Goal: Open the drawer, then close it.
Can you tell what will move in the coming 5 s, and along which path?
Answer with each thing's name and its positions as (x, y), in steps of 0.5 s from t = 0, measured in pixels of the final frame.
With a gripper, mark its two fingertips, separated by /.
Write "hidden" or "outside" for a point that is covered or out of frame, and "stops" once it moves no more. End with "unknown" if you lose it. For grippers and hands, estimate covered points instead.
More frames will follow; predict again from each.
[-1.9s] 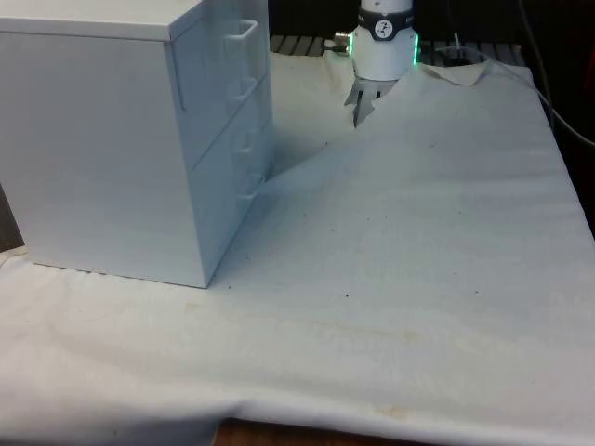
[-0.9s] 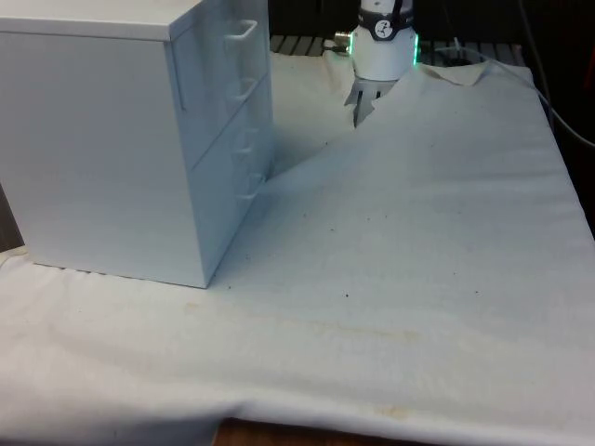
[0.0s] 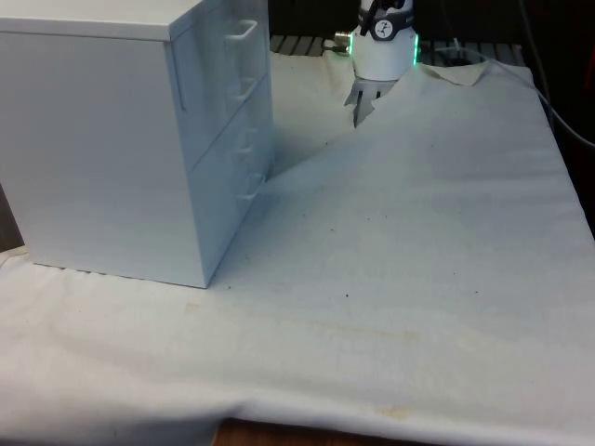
white drawer with handle: (141, 39) (141, 39) (141, 39) (141, 39) (141, 39) (141, 39) (141, 39) (143, 40) (144, 40) (159, 40) (180, 42)
black robot gripper: (295, 0)/(361, 37) (281, 4)/(346, 46) (263, 13)/(326, 57) (250, 17)/(311, 63) (240, 24)/(301, 71) (232, 30)/(294, 76) (233, 33)/(293, 80) (245, 46)/(266, 72) (244, 46)/(248, 54) (262, 45)/(265, 53) (285, 44)/(288, 52)

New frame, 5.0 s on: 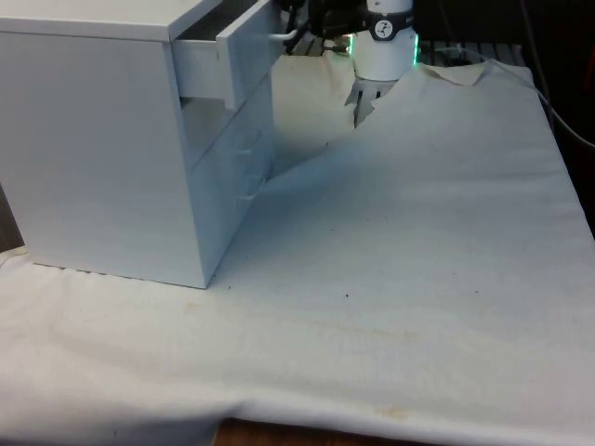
white drawer with handle: (180, 42) (214, 46) (243, 49) (260, 52) (278, 54) (272, 55) (272, 67) (273, 75) stops
black robot gripper: (285, 44)/(288, 52) (317, 47)/(320, 55) (346, 51)/(349, 59) (363, 54)/(366, 61) (380, 57)/(383, 64) (366, 33)/(406, 77) (384, 27)/(439, 87) (410, 49)/(465, 107) (415, 72)/(470, 125) (416, 86)/(461, 128) (423, 100)/(446, 122)

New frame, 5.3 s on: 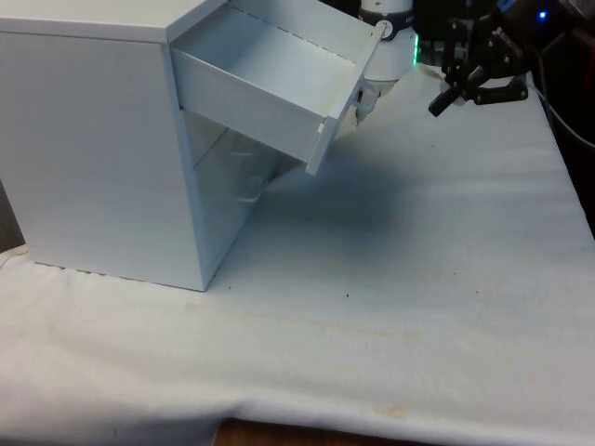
white drawer with handle: (273, 75) (273, 75) (273, 75) (270, 75) (262, 71) (257, 68) (254, 66) (232, 58) (218, 49) (204, 46) (184, 44)
black robot gripper: (430, 109)/(435, 114) (407, 101)/(412, 107) (383, 92)/(388, 98) (363, 82)/(367, 87) (352, 70)/(358, 77) (348, 65)/(353, 71) (344, 60)/(350, 67) (324, 45)/(329, 51) (310, 30)/(315, 37) (296, 22)/(301, 30) (279, 18)/(284, 25)

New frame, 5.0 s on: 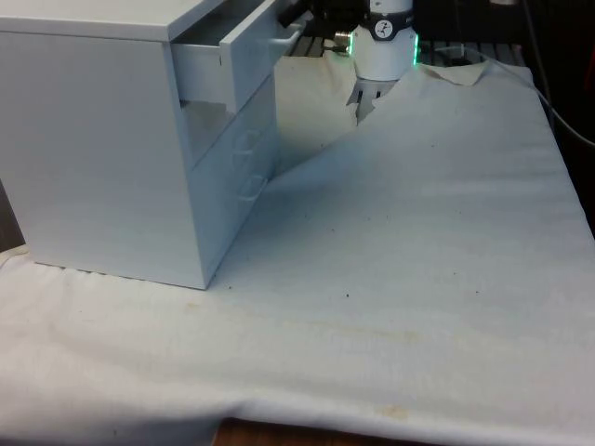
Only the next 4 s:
white drawer with handle: (184, 44) (165, 42) (152, 41) (144, 40) stops
black robot gripper: (279, 18)/(284, 25) (262, 12)/(267, 20) (249, 10)/(254, 17) (241, 8)/(246, 15) (248, 11)/(253, 18) (271, 23)/(276, 29) (295, 35)/(300, 41) (315, 42)/(320, 49) (330, 46)/(336, 53)

